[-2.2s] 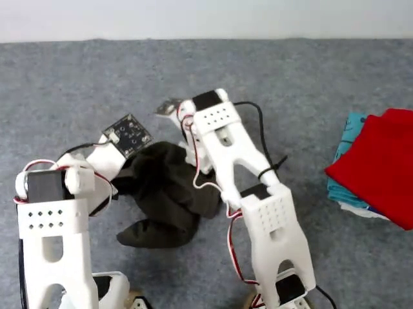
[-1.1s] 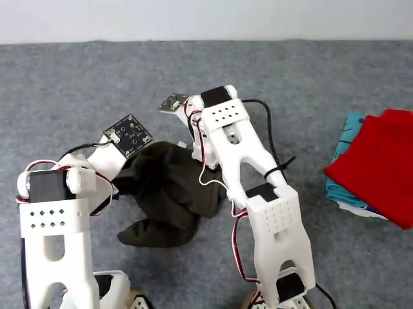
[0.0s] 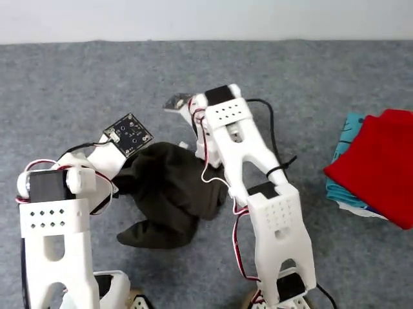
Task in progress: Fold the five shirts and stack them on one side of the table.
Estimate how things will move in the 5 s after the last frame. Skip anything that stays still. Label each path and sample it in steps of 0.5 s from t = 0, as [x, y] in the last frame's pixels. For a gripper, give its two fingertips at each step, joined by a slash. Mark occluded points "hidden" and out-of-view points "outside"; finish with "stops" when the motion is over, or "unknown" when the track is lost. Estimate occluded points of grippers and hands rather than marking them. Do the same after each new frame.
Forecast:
dark olive printed T-shirt: [169, 194] [174, 180] [177, 151] [181, 122] [206, 161] [177, 196] [200, 187] [223, 177] [217, 148] [216, 135] [213, 167]
left gripper: [115, 185]/[117, 189] [112, 174]/[115, 178] [73, 97]/[79, 101] [34, 21]/[43, 24] [10, 79]/[19, 81] [0, 119]/[3, 122] [65, 87]/[70, 90] [130, 54]/[137, 58] [128, 21]/[134, 25] [134, 18]/[141, 21] [146, 86]/[151, 89]
right gripper: [214, 170]/[219, 168] [231, 131]/[236, 128] [290, 101]/[296, 98] [350, 71]/[357, 68] [403, 121]/[412, 120] [410, 158]/[412, 160] [373, 130]/[377, 130] [336, 102]/[342, 100] [327, 66]/[333, 64] [328, 41]/[334, 37] [310, 106]/[315, 103]

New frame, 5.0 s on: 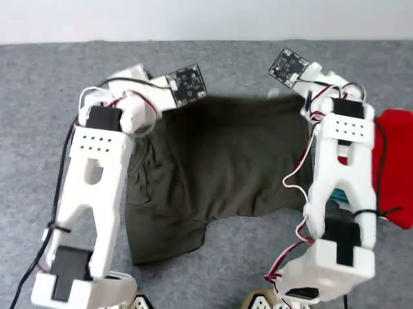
dark olive printed T-shirt: [213, 167] [210, 183] [210, 186] [211, 188] [211, 188] [211, 188] [211, 187] stops
left gripper: [146, 86]/[151, 89] [145, 153]/[149, 156] [141, 205]/[146, 208] [129, 214]/[138, 228] [114, 187]/[129, 197] [124, 161]/[142, 164] [133, 153]/[143, 155] [113, 143]/[118, 144] [103, 129]/[109, 129] outside outside
right gripper: [310, 106]/[315, 103] [310, 160]/[315, 158] [309, 179]/[314, 177] [313, 188]/[325, 183] [296, 174]/[311, 168] [284, 165]/[296, 161] [284, 162]/[291, 160] [289, 152]/[296, 151] [284, 157]/[291, 155] [229, 198]/[237, 192] [174, 238]/[183, 230]

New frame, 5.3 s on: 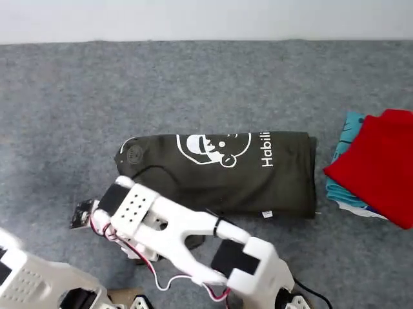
left gripper: outside outside outside outside outside outside outside [56, 179]/[63, 181] [109, 174]/[117, 177] [156, 181]/[170, 182] [160, 184]/[175, 183]
right gripper: [141, 263]/[151, 252] [145, 256]/[150, 253] [157, 223]/[161, 220] [180, 199]/[185, 196] [190, 178]/[202, 172] [176, 198]/[183, 194] [158, 179]/[165, 174] [173, 161]/[180, 157] [219, 144]/[227, 140] [265, 163]/[275, 159] [273, 166]/[285, 162]

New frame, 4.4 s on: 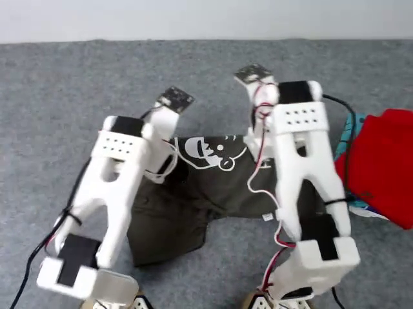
left gripper: [155, 180]/[169, 182] [159, 183]/[174, 183] [162, 184]/[173, 184] [163, 187]/[172, 187] [163, 187]/[175, 187] [162, 184]/[179, 184] [163, 187]/[181, 186] [166, 189]/[182, 188] [167, 193]/[177, 195] [156, 208]/[164, 210] [145, 222]/[151, 225]
right gripper: [263, 162]/[273, 159] [271, 165]/[283, 161] [274, 166]/[286, 162] [274, 166]/[286, 162] [275, 173]/[288, 169] [276, 188]/[290, 183] [276, 191]/[290, 186] [276, 191]/[290, 186] [276, 191]/[291, 186] [279, 193]/[294, 187] [282, 194]/[297, 189]

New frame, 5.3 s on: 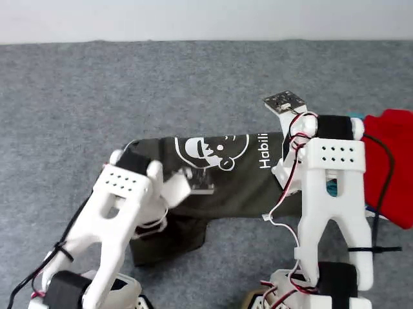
dark olive printed T-shirt: [210, 187] [210, 187] [208, 187] [206, 187] [205, 187] [205, 187] [205, 187] [205, 187] [204, 185] [204, 182] [206, 161]
left gripper: [138, 230]/[143, 234] [126, 229]/[131, 232] [120, 221]/[125, 224] [115, 213]/[119, 216] [112, 210]/[117, 212] [112, 209]/[116, 212] [110, 207]/[115, 209] [110, 202]/[115, 204] [109, 176]/[113, 179] [107, 151]/[112, 154] [106, 100]/[111, 103]
right gripper: [283, 194]/[299, 189] [283, 206]/[299, 200] [281, 217]/[298, 211] [279, 227]/[297, 221] [279, 227]/[293, 222] [279, 222]/[289, 217] [280, 222]/[293, 217] [285, 216]/[291, 213] [292, 189]/[297, 186] [298, 163]/[303, 160] [303, 116]/[308, 113]

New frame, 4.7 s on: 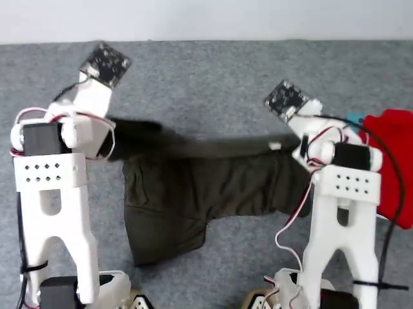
dark olive printed T-shirt: [203, 182] [208, 147] [218, 161] [217, 165] [216, 167] [214, 175] [209, 186] [208, 187] [208, 187] [208, 189] [208, 192]
left gripper: [106, 140]/[111, 144] [106, 73]/[110, 77] [96, 68]/[108, 73] [143, 105]/[157, 109] [171, 139]/[181, 142] [153, 184]/[159, 187] [130, 221]/[137, 224] [148, 180]/[163, 181] [163, 158]/[178, 158] [159, 179]/[165, 181] [150, 183]/[157, 185]
right gripper: [301, 152]/[306, 149] [304, 92]/[309, 89] [311, 71]/[316, 68] [303, 116]/[308, 113] [297, 144]/[303, 142] [297, 147]/[302, 145] [297, 149]/[302, 147] stops

